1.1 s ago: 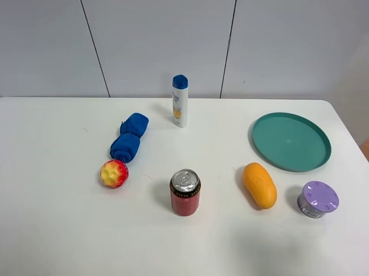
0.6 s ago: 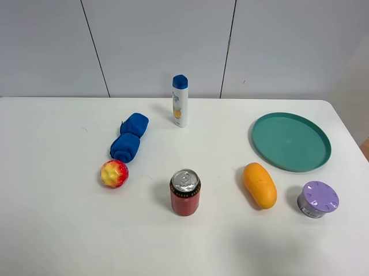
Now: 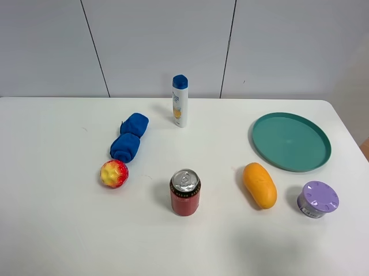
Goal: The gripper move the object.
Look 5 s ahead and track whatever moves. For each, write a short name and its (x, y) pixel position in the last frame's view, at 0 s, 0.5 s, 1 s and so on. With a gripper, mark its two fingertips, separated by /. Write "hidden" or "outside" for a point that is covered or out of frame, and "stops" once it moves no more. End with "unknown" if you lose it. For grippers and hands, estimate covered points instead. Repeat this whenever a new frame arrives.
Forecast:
rolled blue towel: (129, 138) (129, 138) (129, 138) (129, 138) (129, 138) (129, 138) (130, 136) (132, 131) (135, 126) (160, 121) (188, 115)
black robot gripper: outside (22, 138)/(0, 137) (76, 128)/(30, 127) (102, 122)/(60, 118) (122, 133)/(84, 129) (135, 139)/(100, 136) (137, 144)/(104, 141) (135, 141)/(108, 138) (133, 138)/(112, 134) (157, 135)/(137, 131) (185, 131)/(165, 127)

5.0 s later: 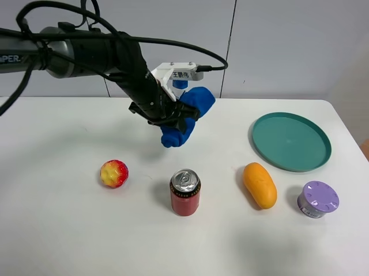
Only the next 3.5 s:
rolled blue towel: (187, 117) (197, 108) (201, 121) (201, 131) stops
black robot gripper: (184, 132)/(164, 128) (198, 119)/(176, 117) (210, 122)/(179, 120) (212, 127)/(175, 124) (167, 97)/(128, 89) (88, 55)/(49, 46) outside outside

